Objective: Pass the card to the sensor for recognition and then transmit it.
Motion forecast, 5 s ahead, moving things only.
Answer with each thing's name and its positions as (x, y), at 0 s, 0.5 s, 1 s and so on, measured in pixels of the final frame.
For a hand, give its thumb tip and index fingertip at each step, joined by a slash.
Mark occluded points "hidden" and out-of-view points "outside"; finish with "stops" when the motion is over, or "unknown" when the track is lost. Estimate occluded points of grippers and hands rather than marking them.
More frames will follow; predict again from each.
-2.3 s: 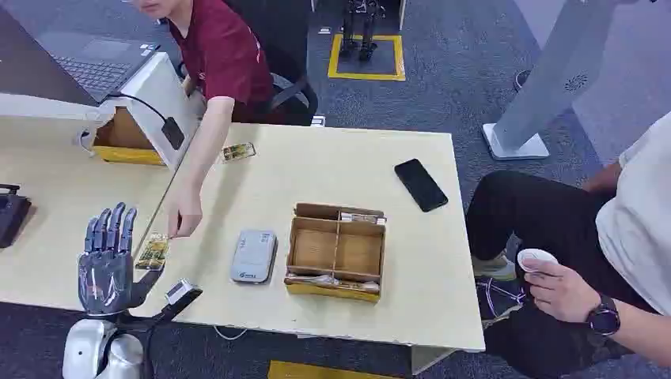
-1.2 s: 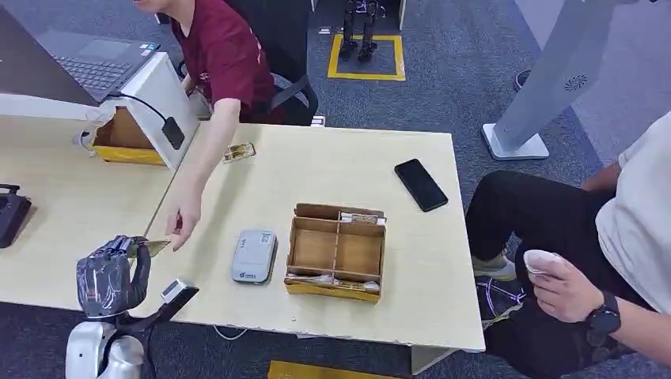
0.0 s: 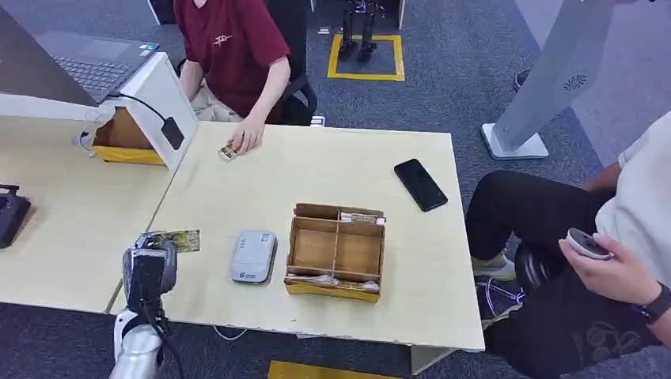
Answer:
yellow patterned card: (178, 241) (208, 259) (220, 267) (231, 272) (241, 262) (243, 247) (240, 243) (240, 246) (241, 252) (240, 254) (243, 257)
white handheld controller: (591, 250) (581, 238) (565, 234) (556, 236) (554, 238) (548, 240) (538, 244) (534, 246) (532, 246) (532, 247) (556, 235)
robot hand: (170, 244)/(164, 237) (199, 259)/(193, 251) (211, 266)/(204, 257) (221, 270)/(216, 261) (232, 260)/(226, 251) (234, 246)/(227, 238) (231, 243)/(224, 235) (231, 246)/(224, 238) (233, 251)/(226, 242) stops
right hand of person in maroon: (230, 142)/(234, 151) (230, 140)/(237, 152) (231, 140)/(238, 152) (230, 140)/(237, 153) (231, 141)/(236, 153) (232, 141)/(236, 151) (231, 141)/(237, 150) (231, 139)/(240, 149) (233, 140)/(241, 149) (236, 141)/(243, 150) (239, 134)/(254, 147)
human hand with wristwatch: (594, 236)/(560, 242) (584, 223)/(553, 230) (568, 218)/(539, 226) (558, 220)/(530, 229) (556, 222)/(529, 231) (551, 225)/(524, 234) (539, 229)/(515, 238) (534, 229)/(511, 239) (532, 230)/(508, 241) (531, 231)/(508, 242) (558, 220)/(529, 228)

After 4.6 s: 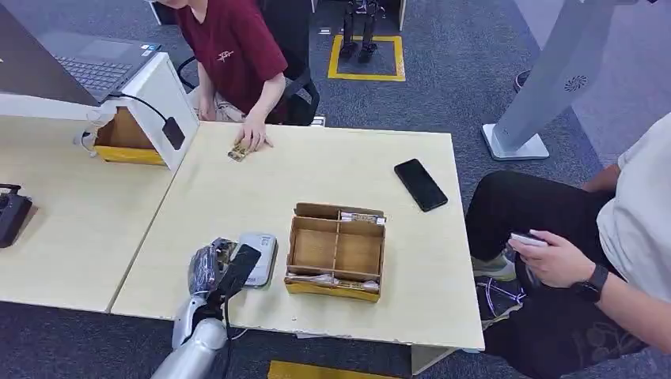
yellow patterned card: (239, 254) (244, 258) (216, 223) (187, 188) (192, 165) (217, 150) (235, 150) (240, 155) (240, 153) stops
white handheld controller: (532, 247) (562, 232) (545, 232) (528, 231) (549, 230) (595, 230) hidden (584, 232) (581, 230) (577, 229) (571, 231)
robot hand: (234, 250)/(230, 243) (236, 252)/(231, 244) (208, 221)/(201, 214) (180, 190)/(171, 185) (176, 179)/(153, 168) (188, 180)/(143, 160) (219, 237)/(170, 195) (254, 290)/(236, 242) (294, 300)/(303, 254) (322, 304)/(341, 258) (320, 315)/(342, 272)
right hand of person in maroon: (237, 141)/(244, 150) (240, 132)/(257, 147) (220, 142)/(235, 154) (201, 153)/(214, 161) (203, 152)/(214, 159) (221, 144)/(227, 151) (234, 144)/(239, 154) (232, 149)/(239, 162) (227, 149)/(237, 162) (227, 146)/(236, 157) (227, 145)/(233, 155)
human hand with wristwatch: (532, 231)/(508, 242) (564, 217)/(535, 224) (545, 215)/(518, 224) (526, 213)/(501, 224) (553, 217)/(523, 221) (611, 223)/(572, 217) (633, 222)/(610, 230) (597, 218)/(590, 236) (570, 216)/(566, 231) (564, 215)/(561, 231) (555, 218)/(555, 235)

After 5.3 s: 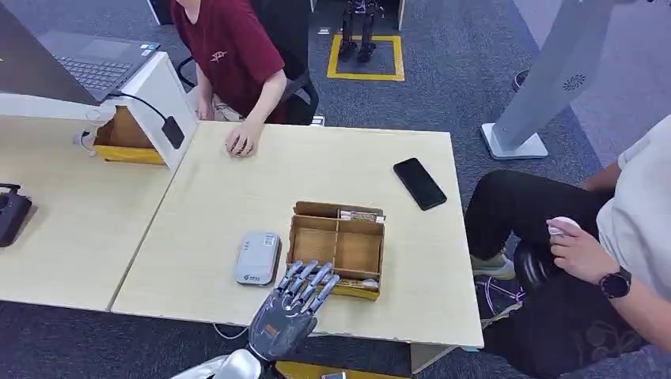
robot hand: (315, 320)/(338, 276) (298, 310)/(311, 261) (295, 307)/(307, 258) (308, 316)/(324, 269) (304, 308)/(313, 257) (299, 301)/(305, 249) (296, 299)/(302, 246) (298, 294)/(304, 256) (293, 284)/(297, 273) (290, 279)/(292, 273) (288, 277)/(289, 270)

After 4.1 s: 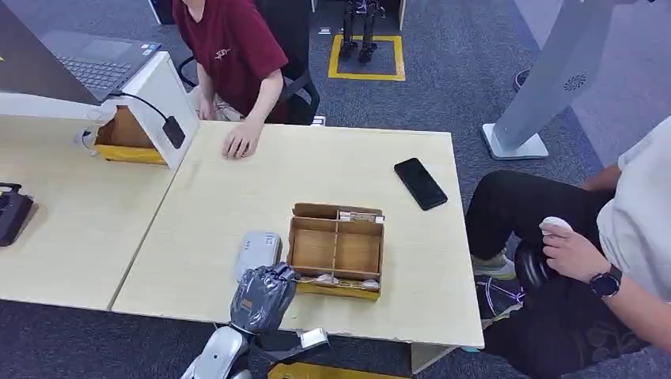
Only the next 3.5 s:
tan card: (302, 278) (299, 277) (296, 276) (292, 274) (286, 269) (279, 264) (271, 256) (259, 240)
white handheld controller: (558, 232) (562, 230) (567, 228) (571, 225) (573, 226) (573, 227) (568, 226) (549, 224)
robot hand: (291, 282)/(295, 275) (289, 279)/(291, 272) (287, 276)/(288, 269) (285, 273)/(285, 266) (276, 268)/(278, 260) (268, 263)/(271, 255) (260, 255)/(263, 246) (248, 239)/(251, 231)
right hand of person in maroon: (223, 147)/(226, 156) (223, 144)/(227, 153) (223, 142)/(228, 150) (222, 139)/(229, 147) (224, 141)/(229, 149) (225, 143)/(229, 153) (229, 140)/(235, 151) (231, 155)/(252, 165)
human hand with wristwatch: (541, 225)/(544, 239) (549, 223)/(547, 232) (558, 221)/(550, 225) (566, 219)/(553, 218) (568, 220)/(554, 220) (568, 221)/(554, 221) (564, 219)/(549, 220) (548, 218)/(531, 219)

